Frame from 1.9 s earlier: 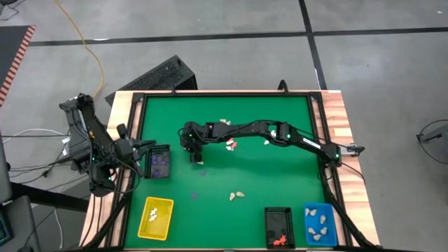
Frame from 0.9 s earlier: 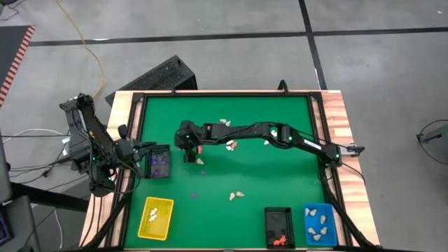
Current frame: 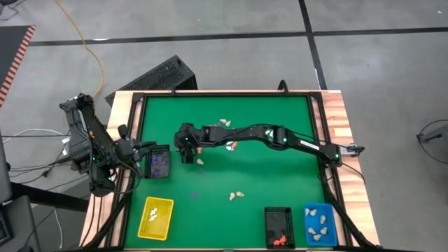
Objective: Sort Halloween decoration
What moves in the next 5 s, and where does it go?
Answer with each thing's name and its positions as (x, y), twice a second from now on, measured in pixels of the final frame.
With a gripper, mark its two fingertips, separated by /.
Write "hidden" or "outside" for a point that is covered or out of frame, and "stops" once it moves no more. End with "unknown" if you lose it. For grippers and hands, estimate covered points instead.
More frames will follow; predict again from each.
robot's right gripper: (176, 151)/(177, 141) (179, 151)/(180, 143) (181, 148)/(181, 147) (179, 146)/(179, 145) (174, 144)/(174, 144) (168, 143)/(168, 143) (159, 160)/(159, 160) (163, 166)/(162, 158) (194, 164)/(192, 157) stops

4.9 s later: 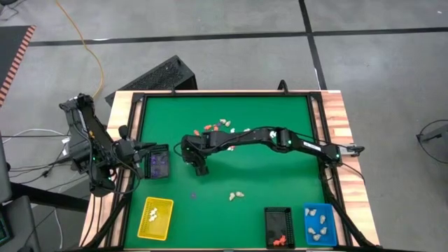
robot's right gripper: (192, 164)/(191, 159) (191, 161)/(191, 160) (183, 153)/(183, 152) (188, 153)/(187, 147) (185, 150)/(184, 141) (188, 154)/(187, 146) (190, 150)/(190, 147) (188, 146)/(188, 146) (175, 145)/(175, 145) (157, 158)/(157, 158) (157, 168)/(156, 163)

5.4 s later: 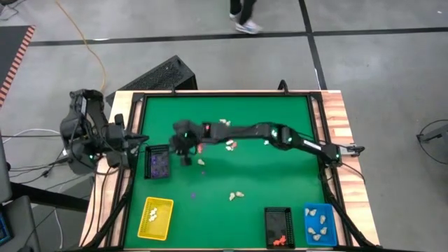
robot's left gripper: (149, 140)/(149, 140) (151, 146)/(151, 146) (148, 153)/(148, 153) (88, 199)/(88, 199) (120, 177)/(120, 177) (145, 175)/(145, 175) (155, 165)/(155, 165) (170, 162)/(170, 162) (174, 142)/(174, 142) (156, 112)/(156, 112) (155, 111)/(155, 111)
robot's right gripper: (169, 151)/(168, 145) (208, 122)/(208, 117) (230, 119)/(230, 114) (253, 126)/(252, 119) (259, 132)/(258, 125) (251, 124)/(252, 118) (247, 127)/(249, 122) (236, 126)/(239, 121) (224, 124)/(226, 120) (201, 128)/(203, 122) (192, 132)/(195, 125)

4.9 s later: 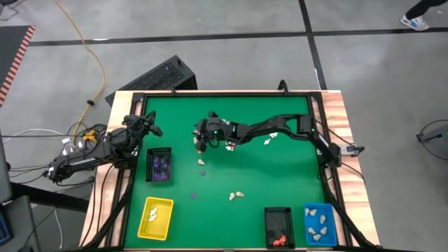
orange decoration: (197, 132) (197, 132) (197, 132) hidden hidden hidden hidden hidden hidden (283, 226) (283, 226)
robot's right gripper: (191, 132)/(194, 125) (195, 133)/(199, 127) (197, 136)/(201, 130) (199, 134)/(200, 133) (200, 123)/(201, 122) (242, 146)/(242, 144) (278, 193)/(279, 191) (277, 233)/(278, 232) (281, 234)/(285, 227) (258, 195)/(262, 186) (243, 190)/(246, 180)

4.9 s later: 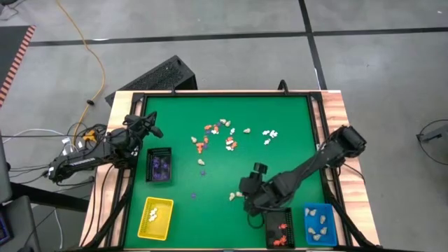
off-white ghost decoration: (240, 195) (240, 195) (240, 195) (239, 193) (245, 187) (284, 192) (311, 210) (313, 216) (315, 228) stops
robot's right gripper: (242, 189)/(245, 179) (239, 194)/(241, 184) (236, 198)/(238, 189) (237, 195)/(238, 190) (243, 188)/(244, 185) (284, 196)/(285, 194) (316, 217)/(318, 214) (318, 228)/(325, 222) (287, 215)/(293, 208) (253, 152)/(259, 143) (241, 136)/(246, 128)

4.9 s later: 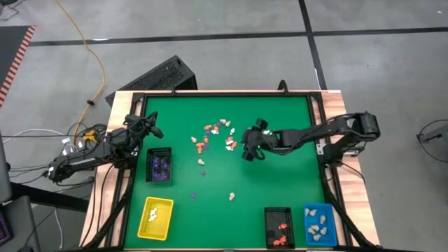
off-white ghost decoration: (247, 131) (247, 131) hidden hidden (251, 139) hidden hidden (251, 139) (252, 140) hidden hidden
robot's right gripper: (240, 140)/(244, 131) (241, 132)/(246, 125) (242, 134)/(247, 129) (245, 132)/(245, 132) (247, 131)/(248, 130) (248, 140)/(253, 134) (247, 141)/(254, 133) (251, 142)/(254, 139) (250, 141)/(252, 138) (262, 154)/(264, 151) (290, 192)/(292, 191)

